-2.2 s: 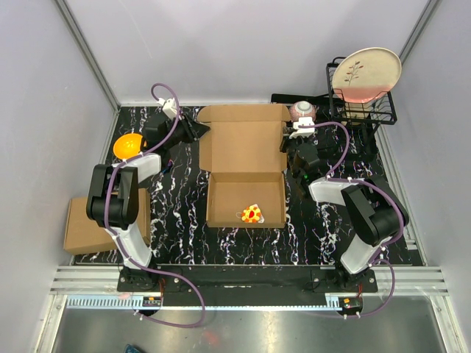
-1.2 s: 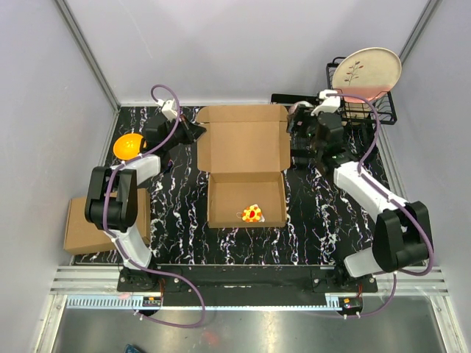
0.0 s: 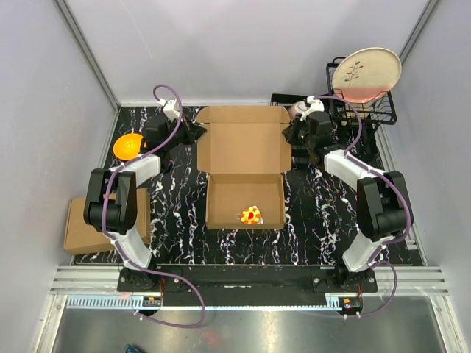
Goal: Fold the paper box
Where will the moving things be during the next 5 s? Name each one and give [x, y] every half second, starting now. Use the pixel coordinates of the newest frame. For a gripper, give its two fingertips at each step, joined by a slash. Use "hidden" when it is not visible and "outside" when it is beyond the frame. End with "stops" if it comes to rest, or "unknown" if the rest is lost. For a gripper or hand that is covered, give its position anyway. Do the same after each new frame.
brown cardboard box: [244, 167] [248, 169] [247, 171] [247, 178] [245, 188] [243, 199] stops
orange and yellow flower toy: [251, 215] [255, 217] [256, 217] [253, 221] [251, 220] [251, 190] [240, 209] [239, 210] [240, 211] [240, 211] hidden
left gripper: [208, 129]/[206, 131] [209, 133]/[207, 136] [207, 140]/[205, 143] [210, 154]/[208, 156] [212, 172]/[209, 173] [212, 193]/[209, 194] [213, 202]/[209, 201] [213, 204]/[209, 203] [214, 209]/[210, 208] [219, 213]/[213, 217] [208, 213]/[204, 232]
right gripper: [282, 132]/[288, 142] [284, 133]/[287, 146] [282, 140]/[278, 154] [283, 158]/[277, 171] [282, 175]/[275, 185] [276, 198]/[270, 209] [265, 208]/[258, 215] [264, 205]/[258, 219] [268, 195]/[267, 220] [263, 190]/[264, 215] [259, 207]/[258, 223]

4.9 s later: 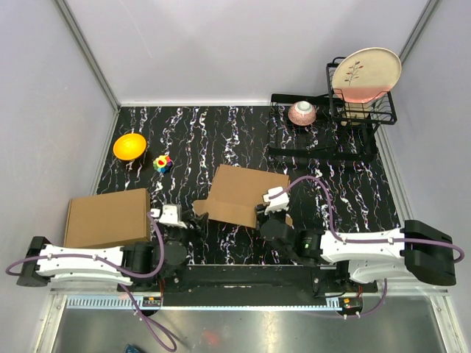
left gripper: [208, 213]/[205, 233] [202, 208]/[202, 227] [222, 194]/[221, 211] [234, 186]/[233, 202] [234, 186]/[234, 202] [220, 173]/[221, 186] [221, 174]/[218, 186] [224, 174]/[219, 185] [218, 165]/[215, 177] [226, 201]/[220, 214] [220, 221]/[216, 232]
right gripper: [259, 207]/[258, 223] [260, 207]/[258, 224] [267, 199]/[265, 216] [278, 189]/[274, 206] [280, 193]/[276, 206] [277, 195]/[276, 207] [275, 195]/[275, 206] [276, 194]/[275, 205] [281, 187]/[279, 200] [282, 172]/[280, 183] [283, 173]/[281, 183]

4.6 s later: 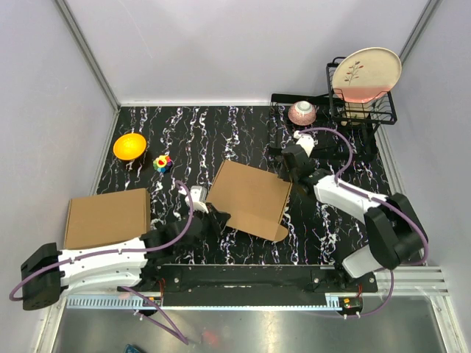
brown cardboard box: [247, 200] [247, 200] [241, 201] [241, 201] [239, 202] stops
left gripper: [230, 215]/[222, 230] [216, 223]/[214, 233] [200, 203]/[202, 211] [192, 194]/[192, 201] [189, 194]/[189, 203] [203, 188]/[200, 198] [222, 181]/[216, 189] [213, 179]/[208, 190] [193, 190]/[191, 202] [183, 209]/[184, 219] [186, 208]/[186, 219]
right gripper: [281, 168]/[280, 178] [283, 175]/[282, 185] [286, 195]/[285, 206] [255, 180]/[263, 190] [238, 190]/[246, 195] [229, 199]/[235, 201] [234, 197]/[241, 200] [251, 193]/[257, 198] [267, 188]/[271, 196] [268, 186]/[271, 195] [270, 184]/[273, 193]

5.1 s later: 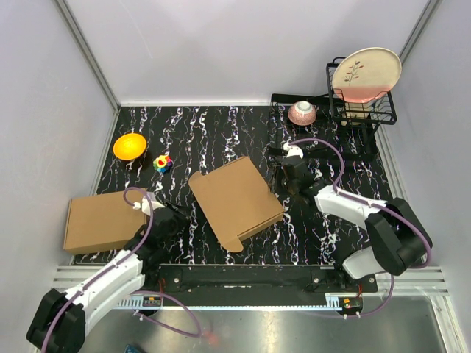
left gripper: [186, 208]/[187, 218] [200, 198]/[197, 209] [215, 187]/[206, 199] [208, 179]/[200, 194] [237, 174]/[228, 183] [241, 197]/[231, 201] [236, 195]/[227, 201] [229, 185]/[221, 193] [217, 174]/[212, 184] [193, 183]/[191, 194] [177, 213]/[177, 223]
right gripper: [271, 184]/[273, 193] [261, 187]/[265, 195] [250, 191]/[258, 197] [247, 194]/[255, 199] [247, 194]/[255, 199] [248, 195]/[256, 199] [267, 184]/[271, 192] [279, 186]/[281, 198] [281, 196]/[283, 209] [270, 199]/[278, 209] [264, 191]/[273, 199]

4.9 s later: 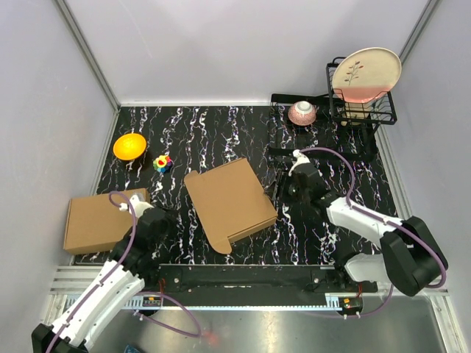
brown cardboard box: [230, 203] [230, 203] [230, 203] [230, 203] [230, 198] [262, 176] [258, 176] stops
left gripper: [176, 213]/[175, 223] [182, 214]/[181, 222] [188, 214]/[186, 222] [189, 213]/[187, 222] [189, 207]/[188, 218] [190, 203]/[188, 214] [208, 178]/[204, 188] [231, 159]/[226, 170] [243, 161]/[235, 172] [245, 162]/[237, 172] [245, 164]/[237, 175]
right gripper: [264, 191]/[273, 199] [263, 190]/[272, 198] [262, 189]/[271, 196] [261, 188]/[270, 196] [261, 183]/[270, 191] [279, 175]/[282, 186] [279, 176]/[281, 188] [281, 168]/[283, 180] [272, 167]/[272, 180] [273, 164]/[272, 178] [271, 159]/[269, 173]

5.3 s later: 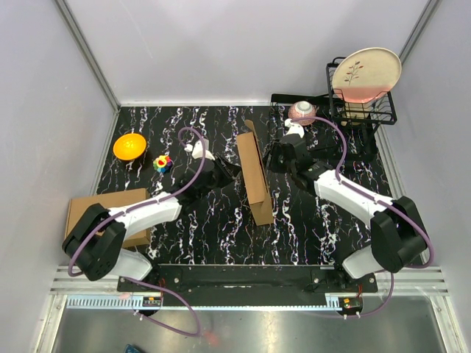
left gripper: [242, 168]/[234, 179] [242, 166]/[234, 177] [240, 165]/[232, 176] [238, 165]/[230, 176] [237, 165]/[229, 177] [238, 169]/[228, 181] [238, 173]/[227, 185] [242, 179]/[230, 192] [241, 182]/[230, 197] [237, 183]/[226, 198] [226, 179]/[215, 197]
right gripper: [265, 157]/[265, 169] [266, 156]/[266, 169] [269, 153]/[268, 167] [271, 148]/[271, 162] [264, 142]/[267, 154] [256, 142]/[261, 152] [249, 141]/[254, 151] [244, 143]/[250, 151] [244, 149]/[252, 156] stops

